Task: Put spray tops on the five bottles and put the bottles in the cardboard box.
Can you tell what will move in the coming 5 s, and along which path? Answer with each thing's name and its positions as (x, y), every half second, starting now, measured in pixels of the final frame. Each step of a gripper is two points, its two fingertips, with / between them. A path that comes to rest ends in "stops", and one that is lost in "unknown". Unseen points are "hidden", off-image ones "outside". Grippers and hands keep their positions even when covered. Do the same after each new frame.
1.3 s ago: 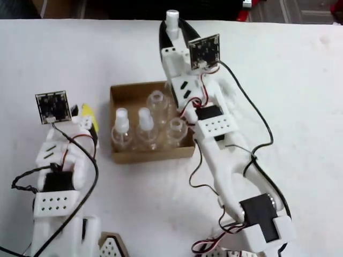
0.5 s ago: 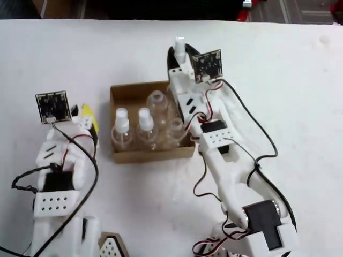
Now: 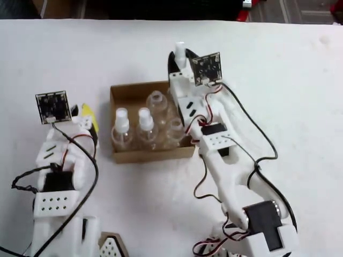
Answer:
white spray top: (181, 55) (181, 63) (182, 71) (183, 78) (180, 79) (177, 80) (175, 80) (178, 80) stops
right gripper: (172, 51)/(186, 49) (173, 56)/(187, 53) (173, 61)/(188, 57) (174, 66)/(189, 62) (171, 66)/(184, 63) (169, 67)/(178, 64) (167, 67)/(174, 65) (168, 67)/(175, 65) (171, 70)/(178, 69) stops

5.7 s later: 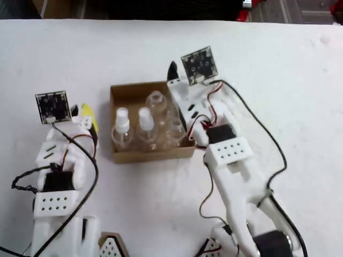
white spray top: (228, 90) hidden hidden hidden hidden hidden hidden (137, 55) (121, 55) (107, 56) (110, 58)
left gripper: (76, 105)/(84, 104) (76, 105)/(84, 104) (76, 105)/(84, 104) (76, 105)/(84, 104) (76, 105)/(84, 104) (76, 105)/(84, 104) (79, 108)/(95, 107) (86, 118)/(116, 118) (97, 130)/(134, 136) (95, 134)/(132, 140) (95, 132)/(133, 139)
right gripper: (173, 61)/(190, 57) (191, 70)/(208, 66) (210, 79)/(225, 74) (221, 88)/(235, 84) (221, 93)/(233, 88) (230, 73)/(241, 69) (209, 56)/(222, 51) (144, 43)/(158, 36) (103, 36)/(119, 29) (91, 43)/(106, 36) (95, 46)/(110, 39)

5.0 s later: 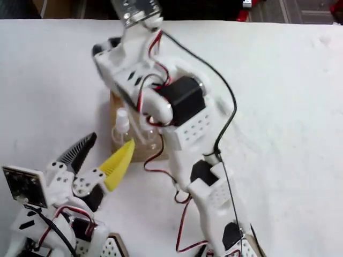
white spray top: (110, 58) (100, 62) (127, 44) (153, 27) (178, 38) (198, 79) (196, 67) (168, 33) (155, 39) (154, 57) (153, 57)
left gripper: (95, 132)/(133, 139) (87, 121)/(123, 120) (86, 121)/(122, 120) (84, 121)/(120, 119) (74, 120)/(104, 115) (56, 117)/(71, 112) (52, 117)/(56, 116) stops
right gripper: (95, 46)/(110, 39) (85, 51)/(99, 44) (112, 33)/(128, 27) (139, 14)/(158, 10) (165, 27)/(184, 21) (188, 71)/(206, 61) (188, 61)/(206, 52) (158, 27)/(176, 18) (145, 29)/(159, 22) (140, 45)/(154, 37) (140, 47)/(153, 39)

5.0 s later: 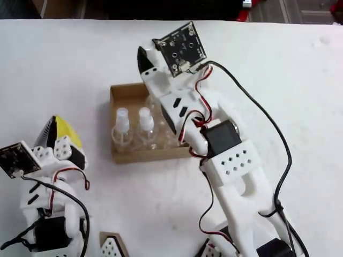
white spray top: (153, 57) (154, 68) (156, 79) (158, 90) (157, 93) stops
right gripper: (140, 47)/(153, 39) (143, 58)/(155, 52) (146, 70)/(158, 65) (148, 82)/(160, 78) (148, 86)/(160, 82) (149, 86)/(166, 78) (147, 77)/(166, 70) (145, 78)/(161, 72) (142, 81)/(155, 76) (142, 83)/(153, 79) (145, 85)/(154, 80)

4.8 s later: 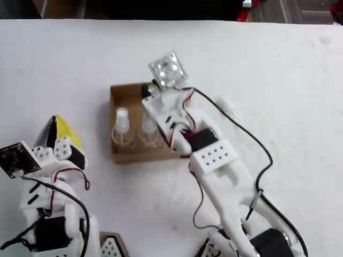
white spray top: (154, 94) (156, 94) (160, 96) (162, 98) (161, 97) (159, 96) (156, 97) (153, 98) stops
right gripper: (144, 84)/(154, 80) (146, 87)/(155, 80) (151, 87)/(159, 82) (153, 88)/(161, 84) (151, 86)/(160, 82) (169, 79)/(177, 75) (200, 70)/(207, 67) (231, 62)/(237, 59) (229, 88)/(241, 86) (217, 102)/(233, 98) (218, 105)/(233, 99)

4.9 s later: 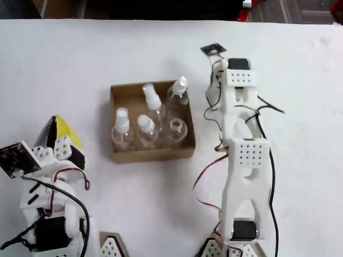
white spray top: hidden hidden hidden hidden (173, 94) (154, 106) (143, 121) (151, 121) (165, 110) (180, 99) (184, 97)
left gripper: (54, 116)/(57, 115) (57, 115)/(60, 115) (70, 114)/(73, 114) (101, 125)/(111, 130) (117, 147)/(137, 157) (130, 154)/(152, 169) (134, 137)/(154, 154) (121, 122)/(144, 133) (112, 120)/(135, 128) (102, 118)/(127, 123) (98, 117)/(123, 122)
right gripper: (214, 109)/(229, 103) (233, 89)/(247, 84) (243, 77)/(255, 72) (210, 86)/(225, 79) (175, 88)/(191, 80) (142, 104)/(157, 95) (132, 122)/(148, 112) (140, 121)/(158, 111) (155, 109)/(173, 101) (170, 97)/(188, 92) (175, 94)/(191, 90)

